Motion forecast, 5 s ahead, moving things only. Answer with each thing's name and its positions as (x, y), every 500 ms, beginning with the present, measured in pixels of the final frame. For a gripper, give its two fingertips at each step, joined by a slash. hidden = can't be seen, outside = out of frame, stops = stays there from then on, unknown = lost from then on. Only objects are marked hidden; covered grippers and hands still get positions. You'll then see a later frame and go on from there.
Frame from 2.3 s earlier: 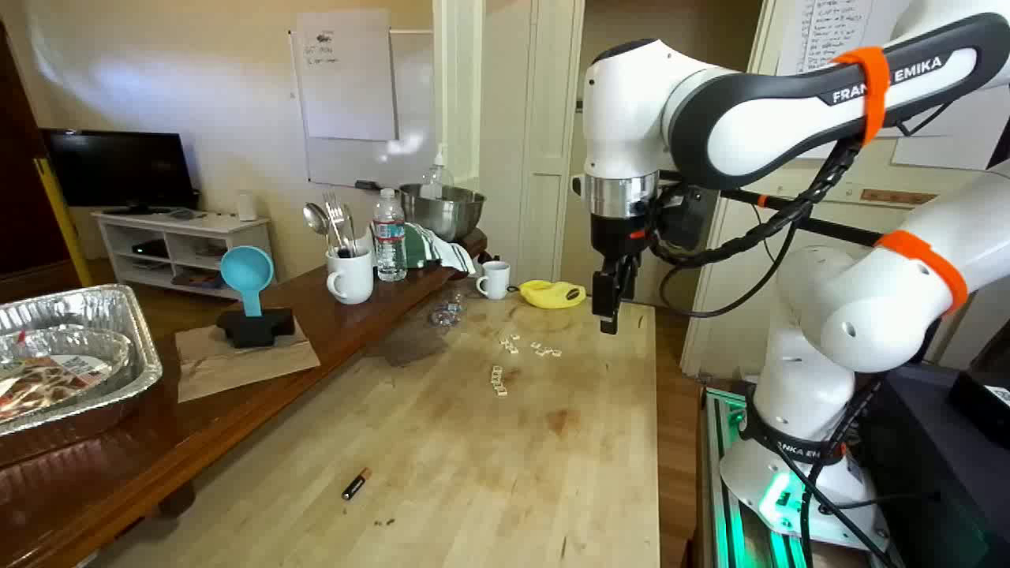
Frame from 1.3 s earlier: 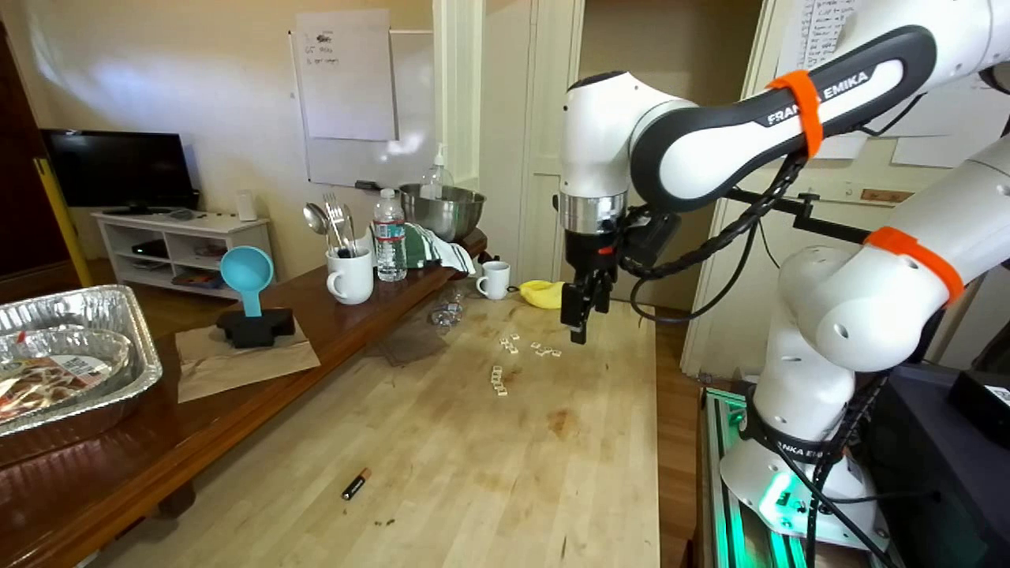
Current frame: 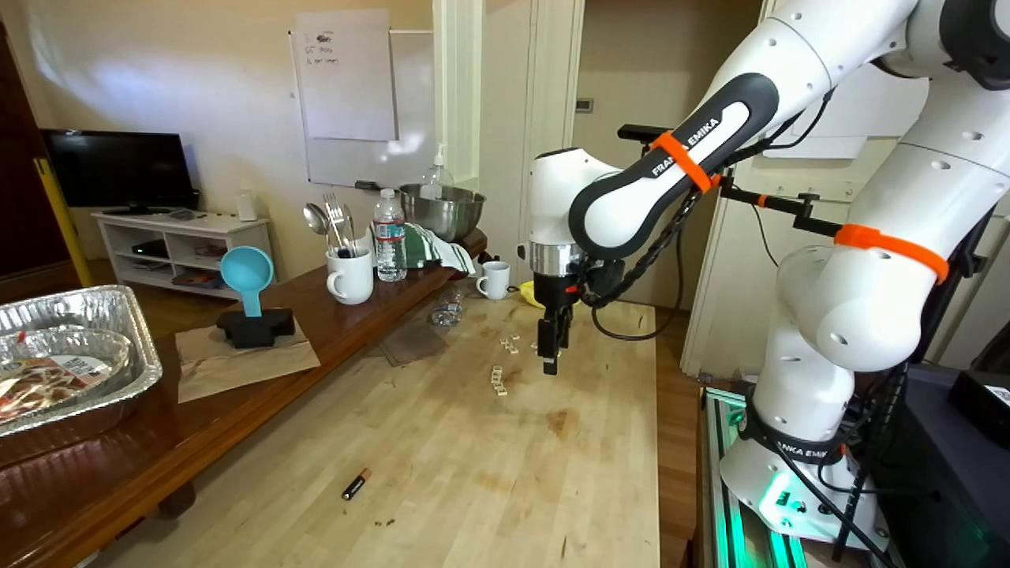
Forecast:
gripper: (562, 347)/(552, 372) (544, 339)/(539, 363) (530, 349)/(526, 367) (522, 365)/(521, 368) (518, 371)/(518, 372) (509, 375)/(509, 375) (508, 386)/(508, 387) (498, 390)/(498, 390) (496, 392)/(496, 392) (501, 391)/(501, 391) (513, 388)/(513, 388)

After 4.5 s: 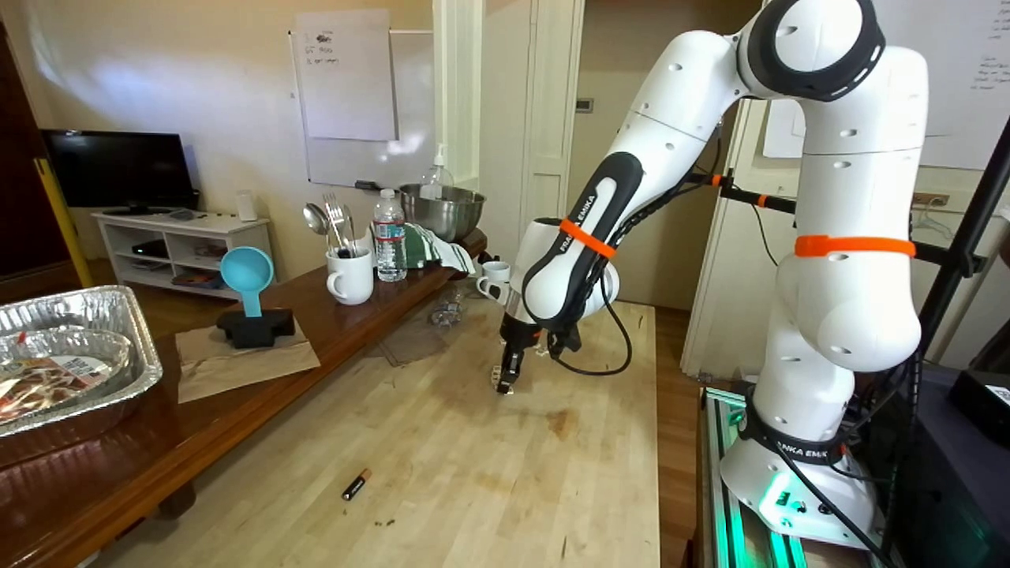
gripper: (502, 391)/(502, 391) (514, 387)/(514, 387) (523, 362)/(523, 362) (523, 355)/(523, 356) (526, 368)/(526, 369) (527, 378)/(527, 378) (525, 380)/(525, 380) (524, 384)/(524, 384) (523, 385)/(523, 385) (525, 374)/(525, 375) (526, 368)/(526, 368)

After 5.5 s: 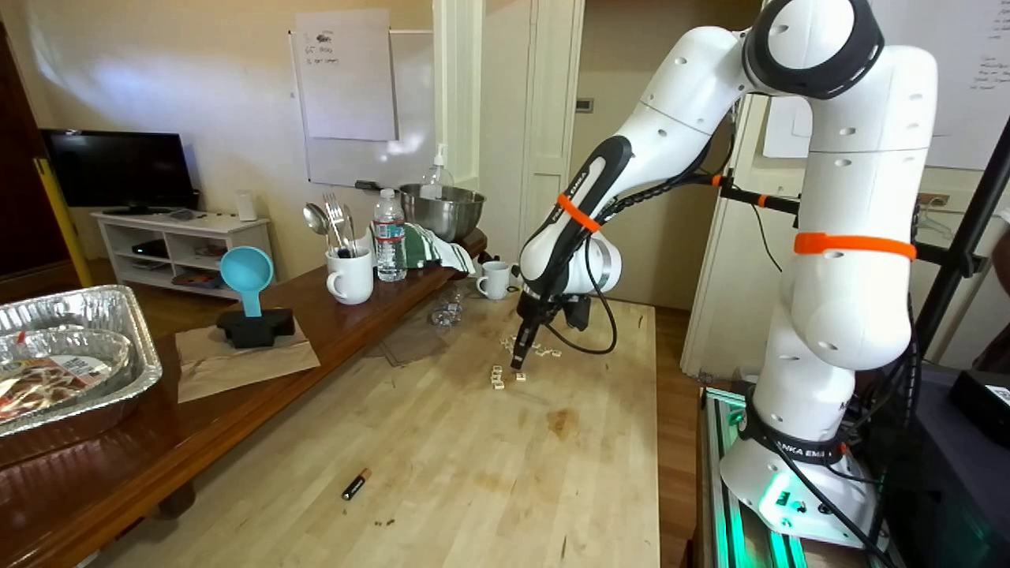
small cream letter tile: (521, 377) (521, 377) (529, 368) (538, 359) stops
gripper: (516, 367)/(516, 368) (519, 377)/(519, 377) (523, 372)/(523, 372) (537, 357)/(537, 357) (522, 336)/(522, 336) (504, 335)/(504, 335) (503, 351)/(503, 351) (505, 363)/(504, 363) stops

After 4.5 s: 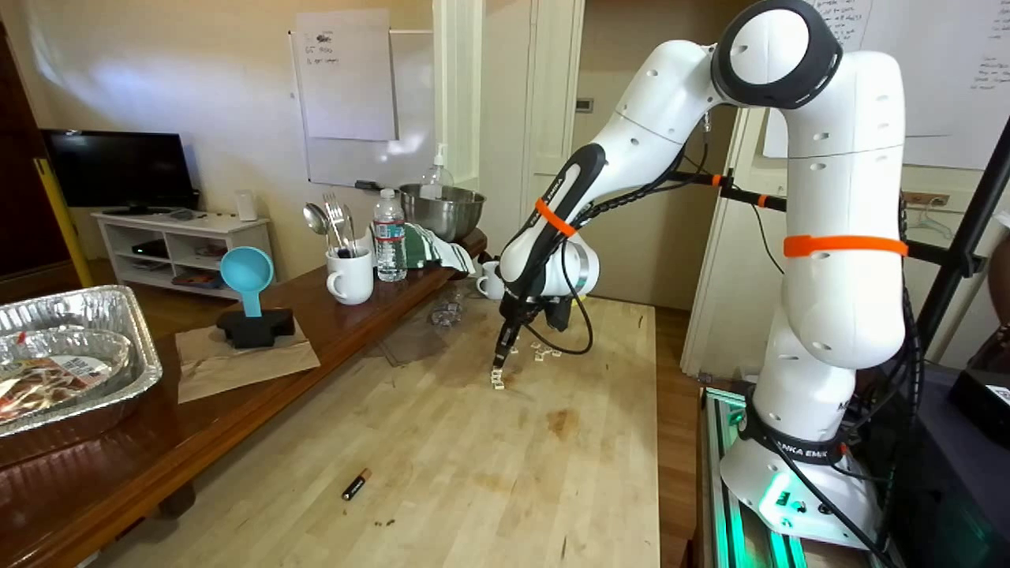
small cream letter tile: (497, 368) (497, 369) (494, 370) (490, 371) (485, 373) (481, 376) (479, 380) (482, 385) (488, 390) (493, 393) (497, 394)
gripper: (498, 365)/(498, 365) (497, 366)/(497, 366) (496, 366)/(496, 366) (490, 366)/(490, 367) (485, 369)/(485, 369) (482, 372)/(482, 372) (479, 375)/(479, 376) (482, 381)/(482, 382) (488, 386)/(488, 387) (493, 390)/(493, 390) (497, 390)/(497, 390)

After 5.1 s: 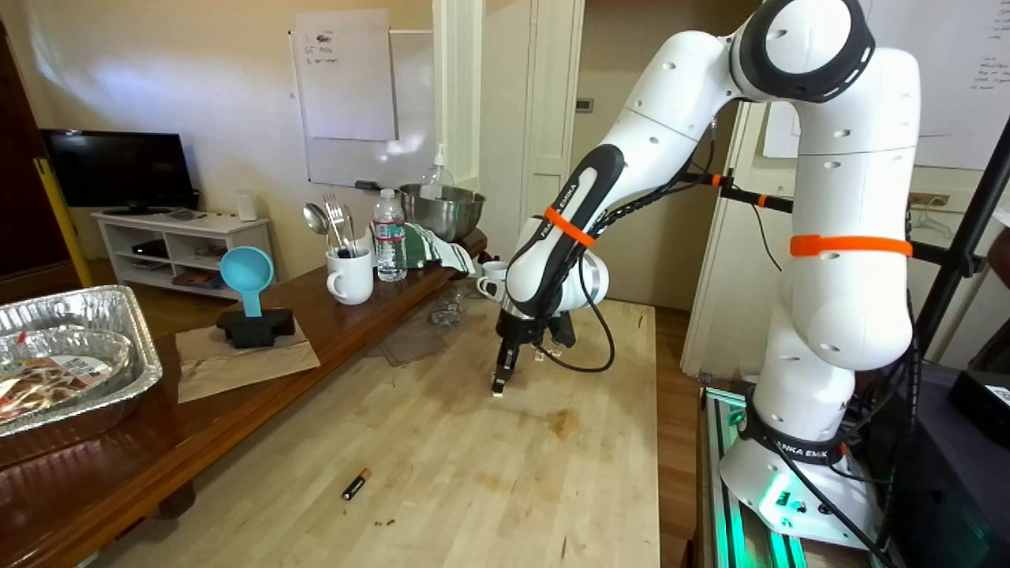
gripper: (497, 390)/(497, 390) (499, 388)/(499, 388) (499, 387)/(499, 387) (500, 387)/(500, 387) (500, 382)/(500, 382) (493, 364)/(493, 364) (494, 355)/(494, 355) (496, 363)/(496, 363) stops

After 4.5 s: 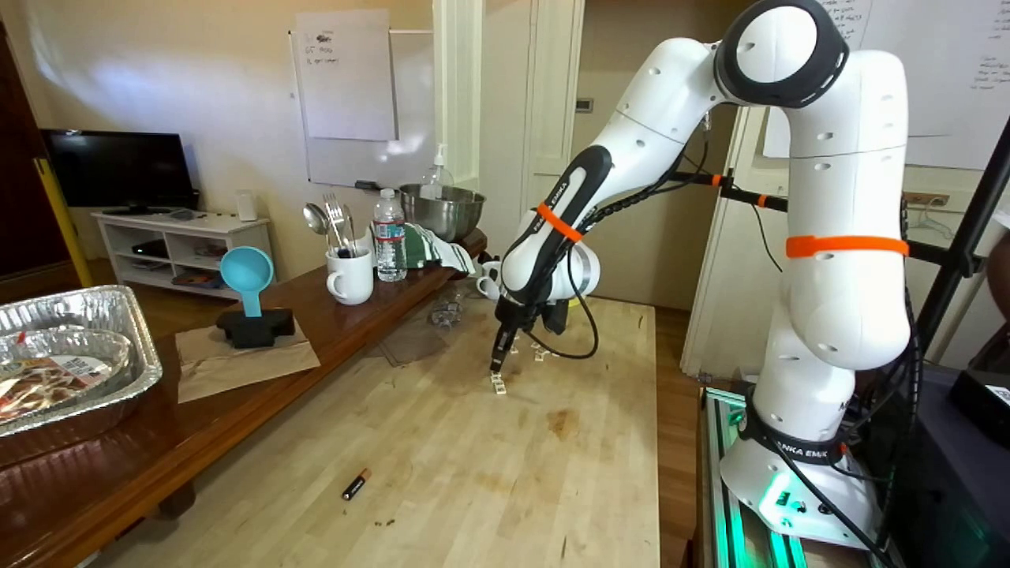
small cream letter tile: (496, 374) (499, 371) (503, 368) (507, 364) (514, 359) stops
gripper: (495, 369)/(495, 370) (492, 370)/(492, 370) (495, 366)/(495, 367) (505, 360)/(505, 360) (512, 356)/(512, 356) (518, 350)/(518, 350) (521, 339)/(521, 339) (534, 342)/(534, 342) (537, 342)/(537, 342) stops

